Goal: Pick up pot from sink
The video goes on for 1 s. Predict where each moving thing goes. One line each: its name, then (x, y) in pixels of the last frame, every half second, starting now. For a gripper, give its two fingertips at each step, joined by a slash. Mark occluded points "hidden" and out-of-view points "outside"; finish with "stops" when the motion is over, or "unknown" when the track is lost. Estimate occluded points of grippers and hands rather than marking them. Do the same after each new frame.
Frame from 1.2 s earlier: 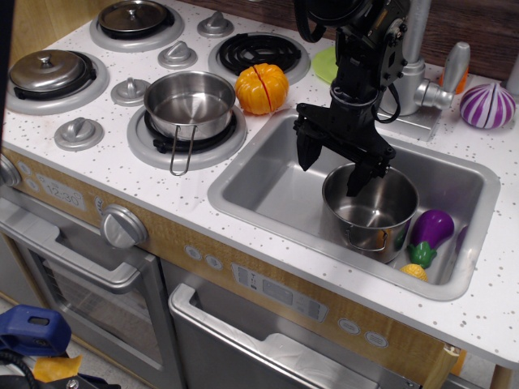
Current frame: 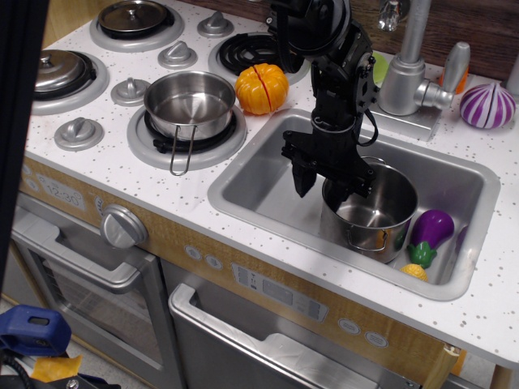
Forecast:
steel pot with two handles: (368, 211) (363, 216) (355, 195)
black robot gripper: (302, 196)/(333, 212) (313, 200)/(324, 205) (311, 171)/(320, 174)

